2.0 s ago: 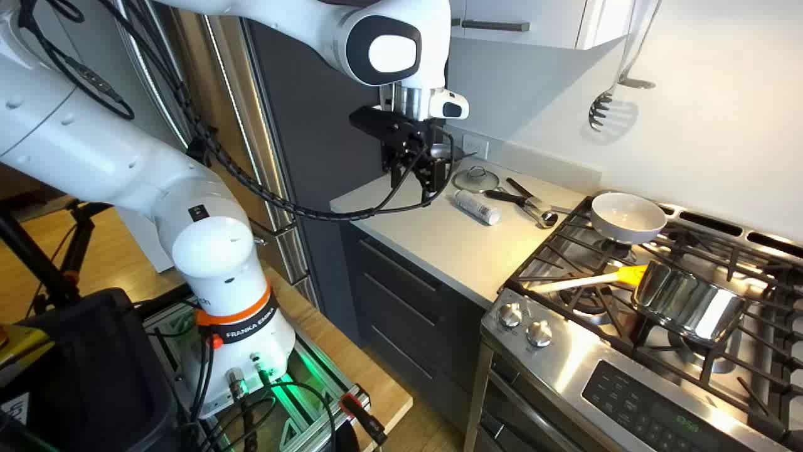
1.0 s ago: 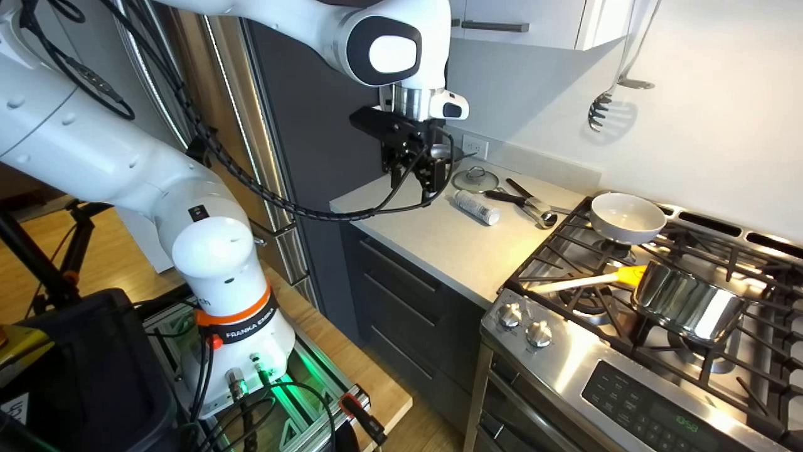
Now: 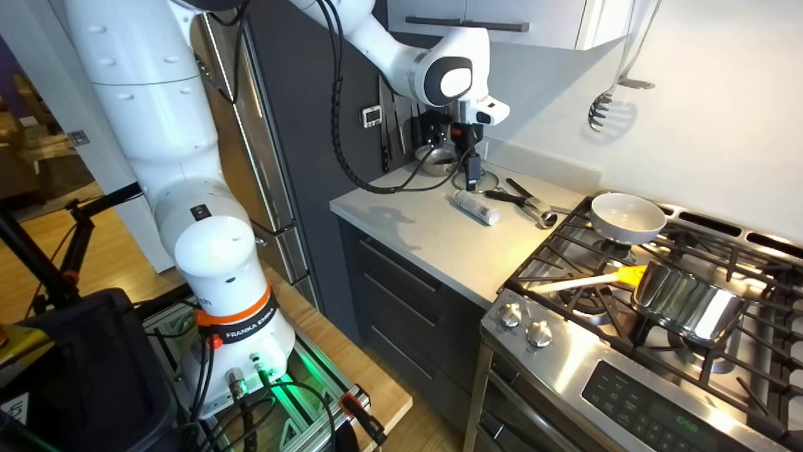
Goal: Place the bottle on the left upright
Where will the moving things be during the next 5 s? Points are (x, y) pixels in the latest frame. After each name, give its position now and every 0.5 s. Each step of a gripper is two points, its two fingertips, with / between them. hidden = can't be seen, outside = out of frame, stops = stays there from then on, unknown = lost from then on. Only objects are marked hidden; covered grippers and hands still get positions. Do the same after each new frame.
white spray bottle: (476, 207) (476, 207) (476, 207) (476, 207) (476, 207) (476, 207) (476, 207) (476, 207) (477, 207) (475, 202) (464, 193)
gripper: (472, 190)/(463, 174) (474, 189)/(468, 172) (474, 193)/(475, 175) (471, 199)/(482, 182) (473, 200)/(485, 183) (468, 199)/(481, 183) (462, 203)/(475, 188) (462, 206)/(476, 192) (463, 207)/(472, 198) (461, 206)/(470, 198) (447, 192)/(456, 183)

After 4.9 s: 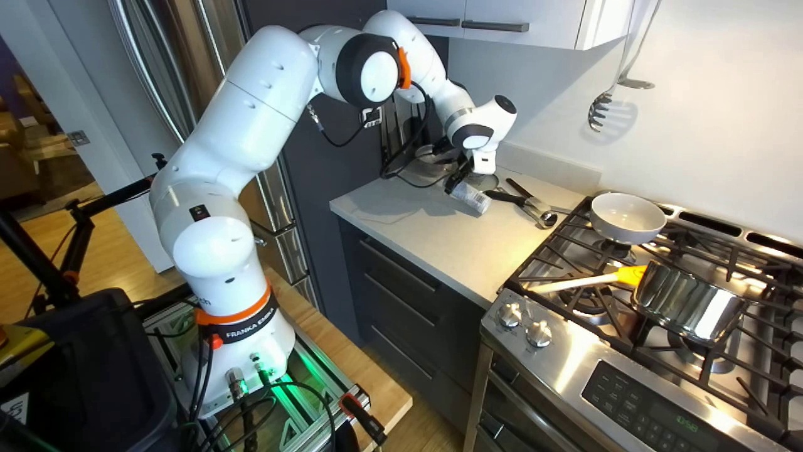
white spray bottle: (467, 195) (449, 186) (434, 180) (427, 181) (425, 186) (425, 192) (424, 197) stops
gripper: (449, 194)/(458, 185) (430, 182)/(438, 173) (419, 174)/(428, 165) (414, 176)/(424, 168) (415, 178)/(426, 170) (415, 184)/(428, 177) (414, 188)/(426, 182) (415, 193)/(432, 184) (418, 197)/(437, 188) (426, 212)/(444, 205) (435, 215)/(454, 208)

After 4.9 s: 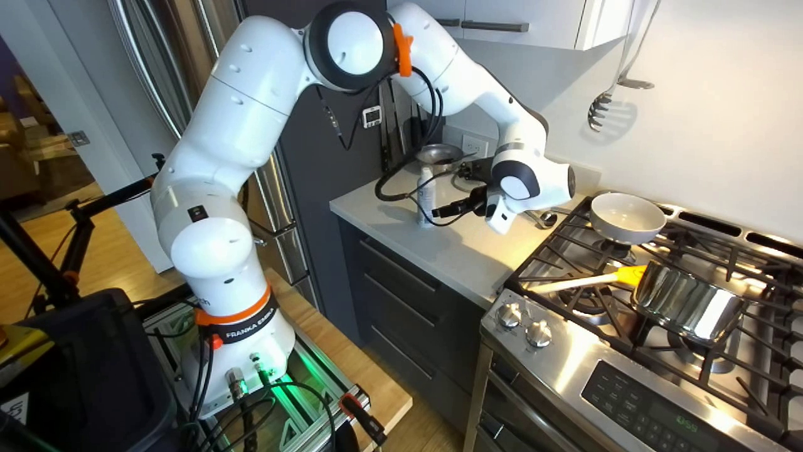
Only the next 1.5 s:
gripper: (434, 215)/(452, 209) (443, 217)/(463, 207) (454, 219)/(475, 203) (448, 209)/(470, 190)

